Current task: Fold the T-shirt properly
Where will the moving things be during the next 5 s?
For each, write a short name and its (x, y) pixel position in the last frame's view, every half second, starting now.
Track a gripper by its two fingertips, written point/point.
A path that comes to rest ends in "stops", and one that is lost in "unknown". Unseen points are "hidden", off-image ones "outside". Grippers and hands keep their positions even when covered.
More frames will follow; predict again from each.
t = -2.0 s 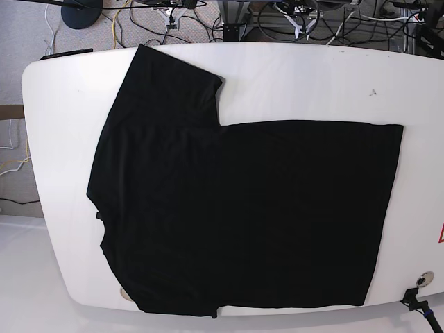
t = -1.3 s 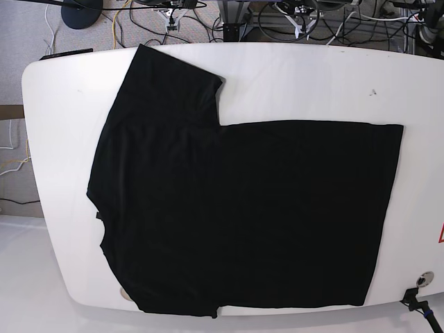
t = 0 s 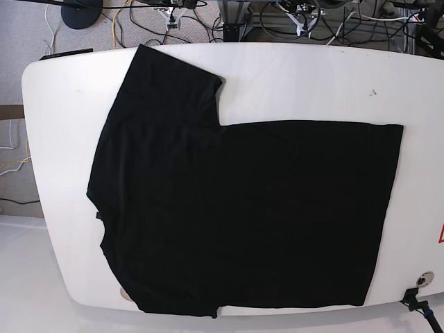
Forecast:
robot's left gripper: (298, 13)/(298, 13) (304, 8)/(304, 8) outside outside outside (357, 55)/(335, 51) (381, 104)/(362, 106) (399, 111)/(383, 115) (399, 111)/(382, 115) (400, 123)/(385, 127) (406, 132)/(390, 141)
robot's right gripper: (178, 3)/(178, 3) (178, 6)/(177, 6) outside outside outside (168, 35)/(149, 36) (148, 84)/(133, 79) (129, 81)/(119, 73) (154, 75)/(145, 68) (154, 71)/(153, 71) (152, 74)/(151, 73)

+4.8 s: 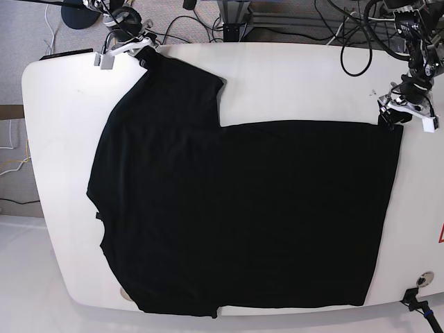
black T-shirt: (234, 202) (234, 202) (234, 202) (237, 183) (236, 166) (232, 186) (238, 197) (241, 202) (243, 204) stops
robot's left gripper: (404, 128)/(388, 136) (404, 136)/(388, 146) (389, 142)/(389, 142) (384, 111)/(384, 111) (376, 103)/(376, 103) (387, 158)/(387, 158) (394, 179)/(394, 179) (396, 187)/(396, 187) (416, 197)/(404, 203) (424, 175)/(408, 175) (419, 164)/(403, 164)
robot's right gripper: (153, 71)/(152, 71) (152, 74)/(151, 73) (152, 74)/(151, 73) (154, 57)/(154, 56) (155, 55)/(155, 55) (150, 130)/(149, 130) (141, 188)/(140, 188) (134, 212)/(133, 212) (144, 219)/(125, 209) (117, 158)/(88, 163) (122, 159)/(95, 160)

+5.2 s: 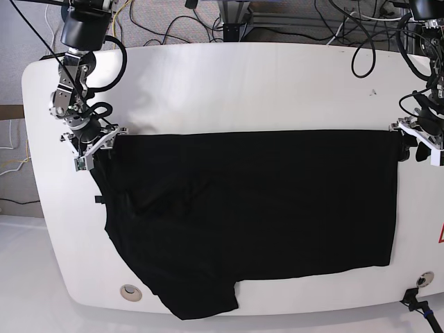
black T-shirt: (243, 208) (244, 208) (245, 208) (251, 179) (256, 151) (258, 134) stops
robot's left gripper: (419, 164)/(403, 164) (424, 143)/(404, 145) (406, 154)/(387, 157) (395, 131)/(394, 131) (405, 84)/(404, 84) (404, 74)/(403, 74) (442, 92)/(424, 93) outside/(439, 171) (437, 189)/(422, 198) (418, 188)/(404, 195) (407, 196)/(392, 202)
robot's right gripper: (116, 160)/(103, 160) (121, 156)/(119, 156) (121, 156)/(119, 156) (131, 128)/(129, 128) (132, 73)/(130, 73) (128, 65)/(126, 65) (134, 76)/(115, 82) (127, 148)/(106, 152) (129, 176)/(111, 177) (128, 178)/(110, 179) (127, 232)/(111, 230)

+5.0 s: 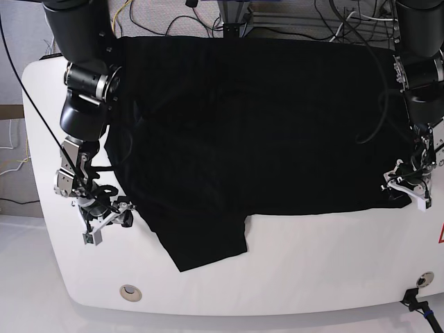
black T-shirt: (259, 132) (259, 132) (259, 132) (259, 133) (258, 133) (248, 114) (243, 110) (239, 106) (235, 102) (235, 104) (233, 118)
robot's left gripper: (407, 196)/(392, 202) (408, 192)/(392, 198) (408, 195)/(393, 200) (406, 200)/(405, 200) (400, 202)/(400, 202) (425, 177)/(425, 177) (434, 152)/(434, 152) (437, 141)/(432, 141) (415, 165)/(406, 163) (373, 131)/(373, 131) (371, 129)/(371, 129)
robot's right gripper: (127, 232)/(111, 230) (151, 224)/(136, 221) (166, 223)/(152, 220) (161, 220)/(160, 219) (142, 219)/(140, 219) (120, 189)/(118, 189) (116, 143)/(115, 144) (150, 106)/(137, 113) (130, 152)/(112, 160) (156, 98)/(156, 98) (156, 122)/(155, 122)

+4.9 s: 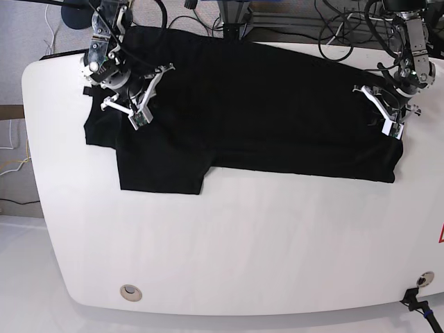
black T-shirt: (233, 112) (233, 135) (226, 135) (226, 135) (226, 135) (226, 136) (225, 136) (225, 136) (227, 132) (229, 129) (230, 128)
robot's left gripper: (370, 126)/(370, 126) (371, 135)/(371, 135) (395, 160)/(380, 156) (403, 164)/(389, 161) (393, 162)/(391, 161) stops
robot's right gripper: (157, 112)/(157, 112) (152, 144)/(152, 144) (154, 158)/(131, 168) (154, 165)/(130, 175) (146, 215)/(124, 222) (132, 213)/(112, 212) (156, 212)/(137, 211) (153, 220)/(153, 220) (168, 160)/(167, 160) (205, 103)/(199, 110) (207, 101)/(201, 109)

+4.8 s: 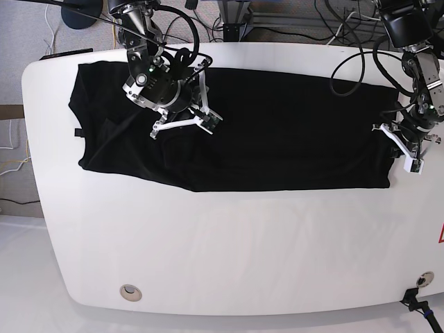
robot's left gripper: (393, 160)/(392, 160) (392, 157)/(391, 157) (391, 157)/(391, 156) (392, 158)/(391, 158) (392, 158)/(391, 158) (385, 159)/(385, 159) (384, 159)/(383, 159) (383, 156)/(383, 156) (380, 155)/(380, 155) stops
robot's right gripper: (206, 109)/(199, 117) (185, 135)/(178, 143) (154, 161)/(146, 167) (168, 171)/(160, 177) (159, 186)/(142, 193) (187, 163)/(165, 174) (197, 157)/(172, 170) (192, 158)/(167, 172) (179, 151)/(154, 159) (177, 151)/(152, 155) (188, 145)/(164, 147)

